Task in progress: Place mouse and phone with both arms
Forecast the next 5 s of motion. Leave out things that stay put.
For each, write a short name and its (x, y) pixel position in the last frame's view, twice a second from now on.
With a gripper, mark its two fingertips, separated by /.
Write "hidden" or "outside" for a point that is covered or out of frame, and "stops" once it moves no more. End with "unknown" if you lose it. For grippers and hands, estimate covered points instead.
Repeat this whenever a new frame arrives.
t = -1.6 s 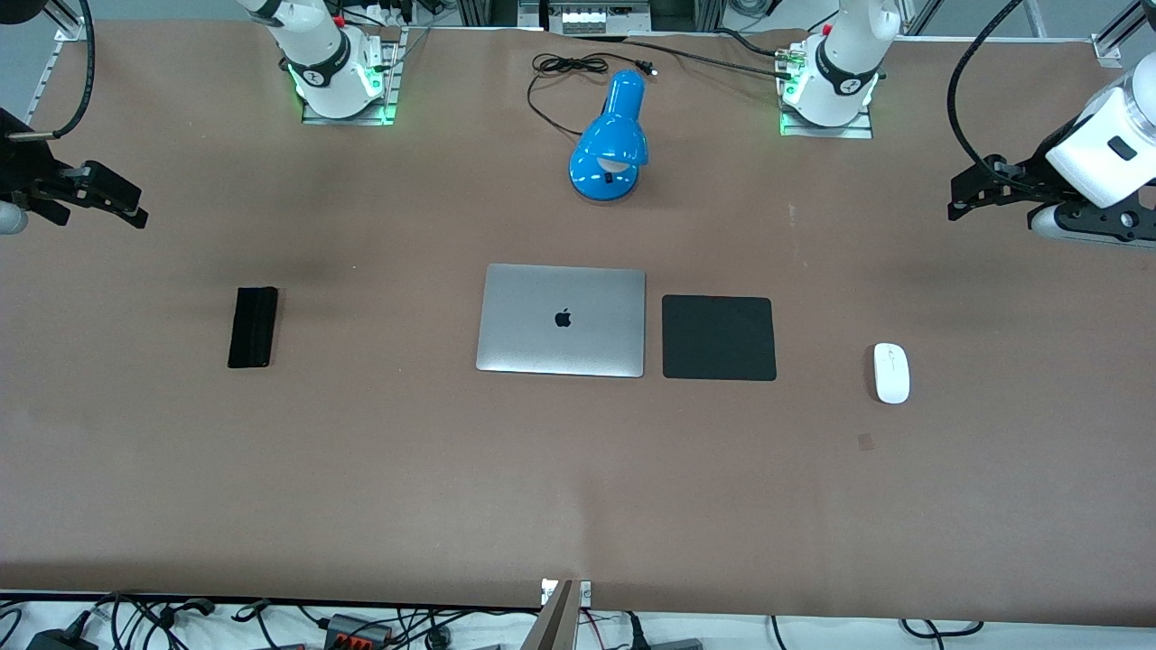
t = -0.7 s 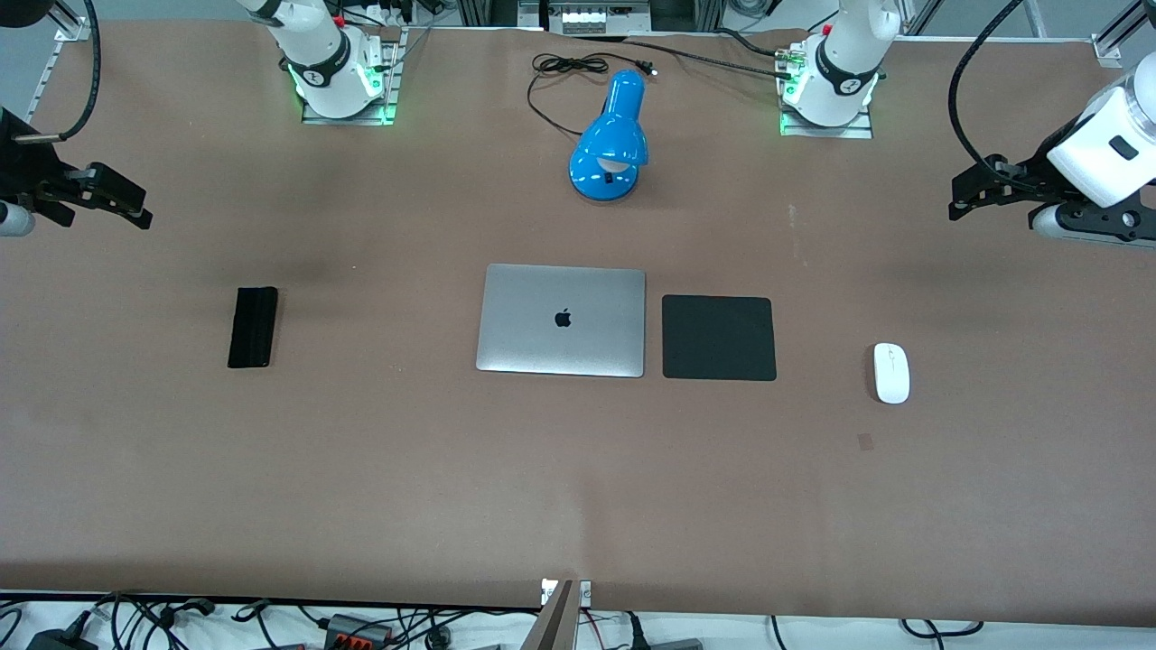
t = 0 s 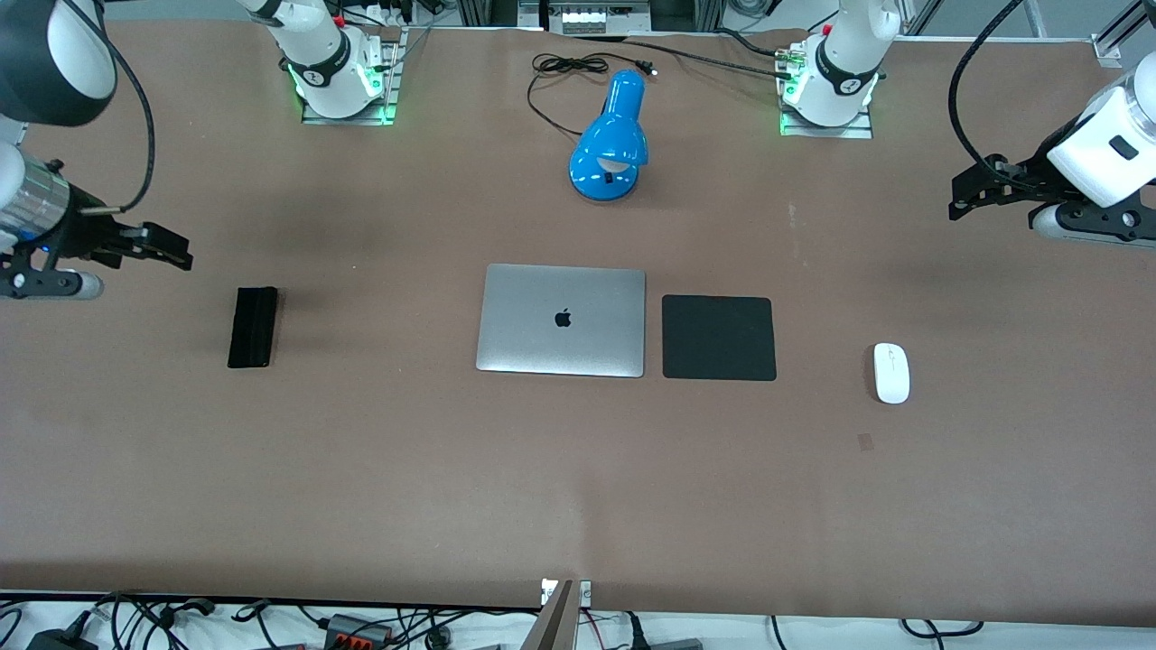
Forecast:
black phone: (253, 327) (253, 327) (253, 327) (253, 327) (253, 327) (253, 327) (253, 327) (253, 327) (255, 327) (285, 325) (330, 323)
white computer mouse: (890, 372) (890, 372) (890, 372) (890, 372) (890, 372) (890, 375) (890, 378) (851, 369) (757, 338) (725, 328) (721, 330)
robot's left gripper: (952, 215)/(1025, 223) (928, 236)/(995, 244) (904, 315)/(963, 320) (873, 365)/(924, 369) (880, 371)/(928, 376) (869, 373)/(916, 379) (871, 378)/(902, 382) (835, 373)/(868, 378) (731, 340)/(763, 340) (705, 333)/(735, 333) (699, 336)/(729, 336)
robot's right gripper: (121, 262)/(185, 263) (161, 286)/(221, 286) (202, 319)/(255, 321) (213, 315)/(260, 315) (219, 323)/(264, 322) (229, 324)/(273, 324) (231, 325)/(275, 325) (234, 325)/(277, 326) (235, 326)/(277, 327) (239, 324)/(274, 324) (263, 324)/(301, 324)

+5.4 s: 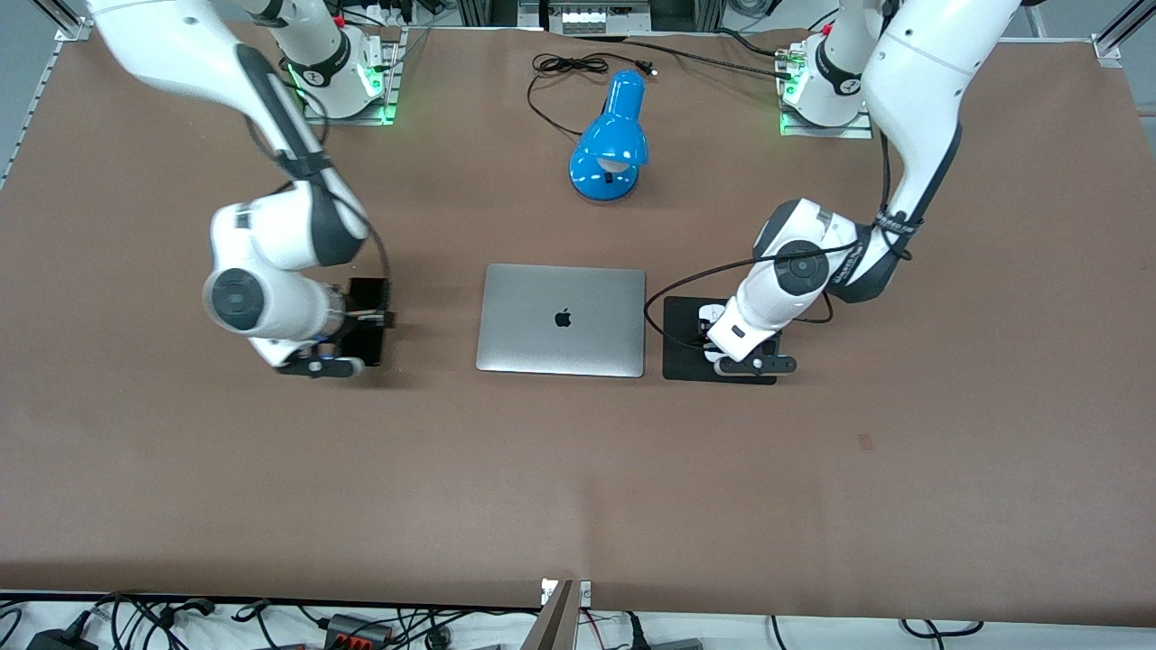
black phone: (365, 321) (417, 325) (437, 323) stops
robot's left gripper: (699, 343)/(745, 342) (755, 342)/(808, 339) (843, 339)/(902, 343) (904, 293)/(974, 297) (951, 250)/(1020, 252) (967, 223)/(1040, 224) stops
robot's right gripper: (347, 320)/(386, 322) (399, 324)/(436, 326) (417, 321)/(453, 324) (410, 328)/(456, 334) (320, 326)/(377, 331) (163, 320)/(229, 324) (31, 315)/(106, 315) (52, 297)/(124, 296) (73, 257)/(142, 256) (69, 251)/(139, 250) (69, 247)/(137, 246)

